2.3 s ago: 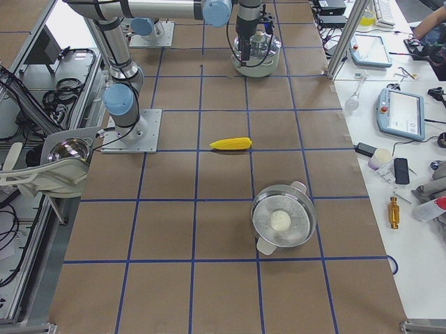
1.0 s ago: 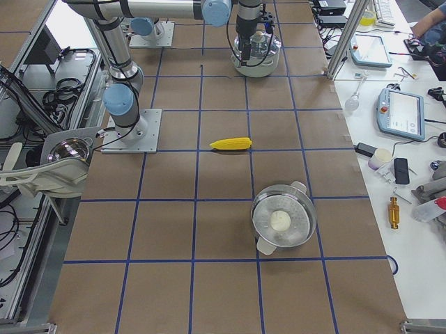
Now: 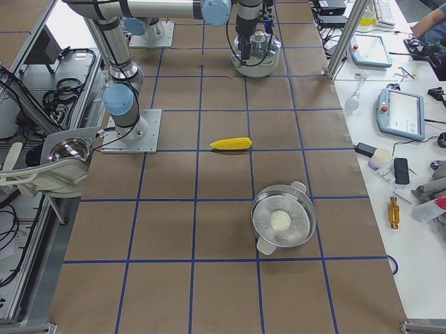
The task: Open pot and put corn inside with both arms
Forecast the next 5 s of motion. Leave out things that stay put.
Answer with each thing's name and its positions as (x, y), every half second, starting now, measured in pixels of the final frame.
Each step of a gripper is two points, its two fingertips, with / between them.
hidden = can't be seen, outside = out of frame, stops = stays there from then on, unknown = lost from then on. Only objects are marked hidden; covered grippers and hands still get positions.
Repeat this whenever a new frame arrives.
glass pot lid: (257, 42) (257, 42) (257, 42) (257, 42) (257, 42) (257, 42) (258, 40) (259, 37) (259, 34) (261, 8) (256, 10)
left gripper: (245, 61)/(245, 54) (244, 62)/(244, 55) (244, 64)/(244, 56) (243, 65)/(243, 57) (243, 65)/(243, 57) (243, 66)/(243, 58) (240, 92)/(240, 84) (237, 118)/(237, 110) (233, 144)/(233, 136) (233, 149)/(233, 141) (238, 148)/(238, 141)

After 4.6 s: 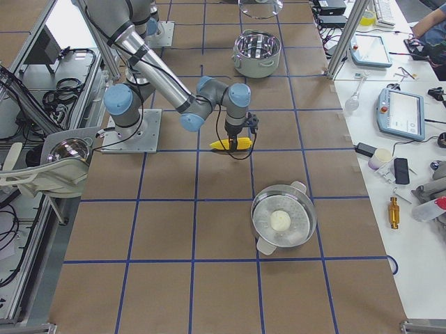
yellow corn cob: (231, 144) (236, 143) (240, 142) (255, 102) (260, 76) (261, 61) (261, 47) (260, 44) (259, 47) (257, 51) (256, 52)
glass pot lid: (261, 6) (255, 10) (250, 14) (245, 21) stops
left gripper: (233, 150)/(233, 142) (238, 148)/(238, 141) (244, 146)/(244, 139) (259, 107)/(259, 99) (264, 81)/(264, 73) (265, 65)/(265, 58) (265, 50)/(265, 43) (267, 47)/(267, 40) (269, 50)/(269, 43) (272, 54)/(272, 46) (263, 60)/(263, 52)

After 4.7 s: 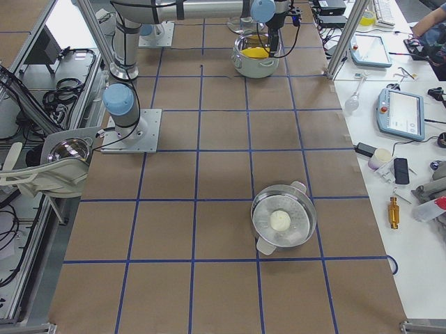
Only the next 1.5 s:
left gripper: (272, 55)/(272, 47) (257, 63)/(257, 55) (242, 69)/(242, 61) (238, 61)/(238, 54)

